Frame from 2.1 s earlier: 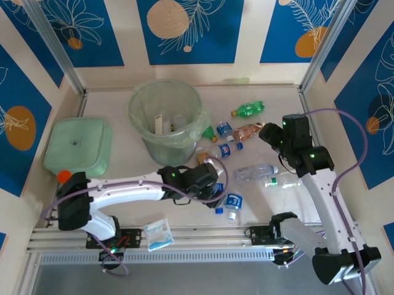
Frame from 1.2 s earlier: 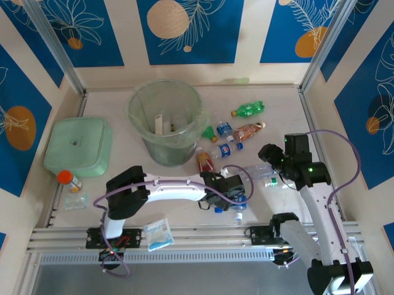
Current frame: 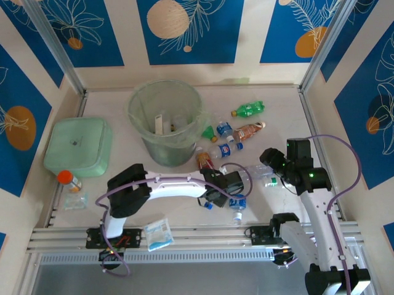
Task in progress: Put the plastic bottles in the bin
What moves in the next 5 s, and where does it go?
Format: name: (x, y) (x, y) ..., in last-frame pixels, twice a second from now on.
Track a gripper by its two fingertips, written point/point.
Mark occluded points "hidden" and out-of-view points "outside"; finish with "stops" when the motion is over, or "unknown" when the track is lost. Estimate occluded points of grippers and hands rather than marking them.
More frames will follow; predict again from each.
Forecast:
blue-capped water bottle: (220, 189) (217, 179) (216, 173) (219, 178) (221, 180) (221, 180) (222, 180) (223, 179) (222, 178) (228, 169) (222, 136)
white-capped bottle with blue label: (238, 203) (239, 203) (241, 203) (245, 205) (246, 205) (244, 203) (242, 201) stops
bin with green liner: (167, 122) (167, 122) (168, 124) (168, 130) stops
robot's left gripper: (209, 191)/(221, 198) (217, 151)/(232, 162) (175, 107)/(193, 115) (181, 160)/(198, 170) (185, 145)/(205, 157) (193, 125)/(214, 141) (214, 179)/(231, 196) (216, 174)/(232, 186) (216, 178)/(226, 186) (223, 172)/(232, 179) (216, 130)/(229, 138)
robot's right gripper: (267, 157)/(281, 168) (267, 157)/(282, 168) (263, 158)/(278, 168) (250, 172)/(266, 180) (255, 178)/(271, 187) (257, 177)/(273, 186) (260, 175)/(275, 186) stops

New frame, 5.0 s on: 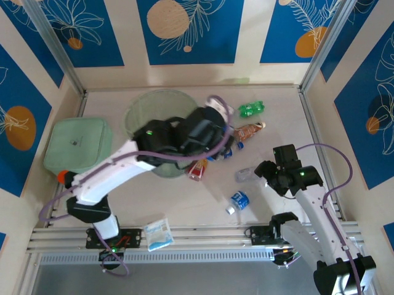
blue-capped water bottle: (222, 136) (189, 135) (171, 136) (172, 140) stops
clear bottle with green and white label: (282, 181) (282, 181) (282, 181) (282, 181) (282, 181) (282, 181) (280, 179) (279, 178) (277, 173) (264, 157) (219, 126)
robot's left gripper: (215, 129)/(228, 137) (165, 112)/(178, 116) (160, 114)/(180, 121) (185, 117)/(204, 130) (210, 172)/(224, 186) (208, 184)/(221, 197) (209, 184)/(222, 197) (209, 184)/(222, 197) (208, 183)/(221, 195) (199, 184)/(212, 195) (172, 177)/(187, 185)
robot's right gripper: (261, 173)/(276, 185) (260, 173)/(275, 185) (260, 174)/(275, 186) (263, 176)/(278, 189) (276, 178)/(287, 193) (283, 171)/(293, 186) (281, 168)/(290, 182) (280, 171)/(288, 181) (281, 168)/(289, 177) (269, 144)/(279, 152) (213, 115)/(226, 118)

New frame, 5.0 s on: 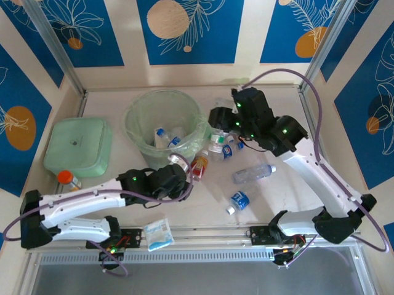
white-capped bottle with blue label: (240, 200) (240, 200) (240, 200) (240, 200) (240, 200) (240, 200) (241, 200) (242, 200) (243, 199) (237, 190) (210, 163)
clear bottle with green and white label: (219, 126) (179, 112) (168, 131) (154, 136) stops
robot's left gripper: (172, 177)/(188, 185) (165, 177)/(181, 185) (164, 177)/(181, 186) (166, 176)/(184, 186) (192, 171)/(211, 187) (224, 184)/(240, 204) (237, 191)/(250, 208) (235, 197)/(246, 212) (237, 199)/(245, 210) (237, 186)/(247, 198) (189, 108)/(204, 118)
robot's right gripper: (214, 116)/(227, 118) (171, 103)/(183, 103) (159, 107)/(176, 106) (172, 96)/(190, 96) (270, 120)/(285, 132) (281, 150)/(291, 165) (277, 156)/(286, 171) (278, 156)/(286, 171) stops

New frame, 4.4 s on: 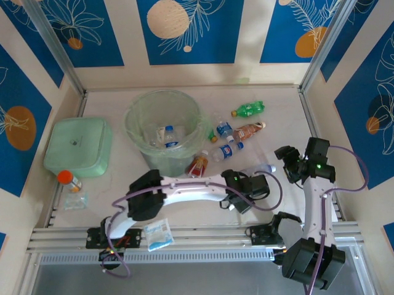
white-capped bottle with blue label: (242, 195) (215, 168) (188, 141) (172, 124) hidden (162, 131) stops
clear unlabelled bottle: (254, 173) (254, 173) (254, 173) (254, 173) (254, 173) (254, 173) (254, 173) (254, 173) (254, 172) (253, 162) (247, 133)
robot's left gripper: (236, 193)/(245, 205) (206, 117)/(221, 129) (164, 113)/(179, 120) (159, 114)/(180, 123) (166, 115)/(188, 128) (203, 173)/(218, 191) (203, 186)/(218, 202) (202, 188)/(217, 203) (200, 189)/(215, 203) (196, 188)/(211, 202) (182, 184)/(199, 197)
robot's right gripper: (279, 155)/(287, 171) (280, 154)/(288, 169) (277, 154)/(286, 169) (272, 153)/(282, 167) (264, 160)/(277, 172) (255, 168)/(269, 181) (253, 166)/(265, 179) (258, 164)/(268, 176) (259, 166)/(267, 176) (259, 157)/(267, 166) (254, 114)/(264, 122)

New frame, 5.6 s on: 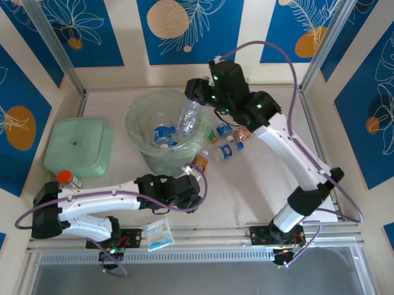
clear unlabelled bottle: (191, 111) (175, 121) (180, 124) stops
brown coffee bottle: (248, 132) (248, 132) (248, 132) (248, 132) (248, 132) (248, 132) (250, 132) (252, 133) (251, 128) (235, 109) (203, 103)
robot's left gripper: (179, 186)/(196, 198) (176, 186)/(193, 198) (175, 182)/(193, 194) (178, 167)/(197, 180) (181, 173)/(199, 186) stops
robot's right gripper: (191, 87)/(203, 90) (168, 94)/(185, 96) (190, 89)/(210, 92) (250, 111)/(267, 122) (249, 119)/(263, 128) (248, 125)/(260, 133) (246, 131)/(258, 139) (248, 132)/(258, 138) (253, 126)/(263, 132) (233, 94)/(246, 99) (184, 92)/(198, 91)

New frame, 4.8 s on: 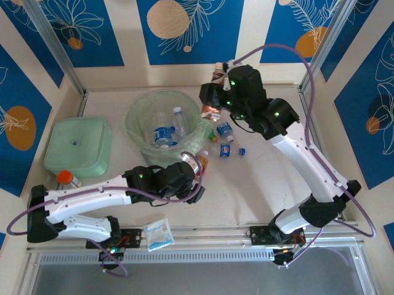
brown coffee bottle: (215, 93) (185, 117) (174, 130) stops
red and gold tea bottle: (198, 165) (198, 165) (198, 165) (198, 165) (198, 166) (198, 167) (202, 167) (213, 165) (214, 161) stops
robot's left gripper: (181, 175)/(199, 188) (179, 177)/(198, 189) (179, 173)/(197, 187) (167, 151)/(188, 163) (142, 142)/(165, 148) (144, 145)/(167, 152) (146, 146)/(168, 154) stops
robot's right gripper: (206, 89)/(220, 90) (164, 94)/(182, 92) (219, 96)/(240, 100) (228, 150)/(246, 158) (203, 159)/(220, 167) (198, 162)/(215, 170) (201, 163)/(217, 170) (210, 165)/(227, 173) (208, 165)/(226, 167) (208, 162)/(225, 163) (210, 166)/(224, 167)

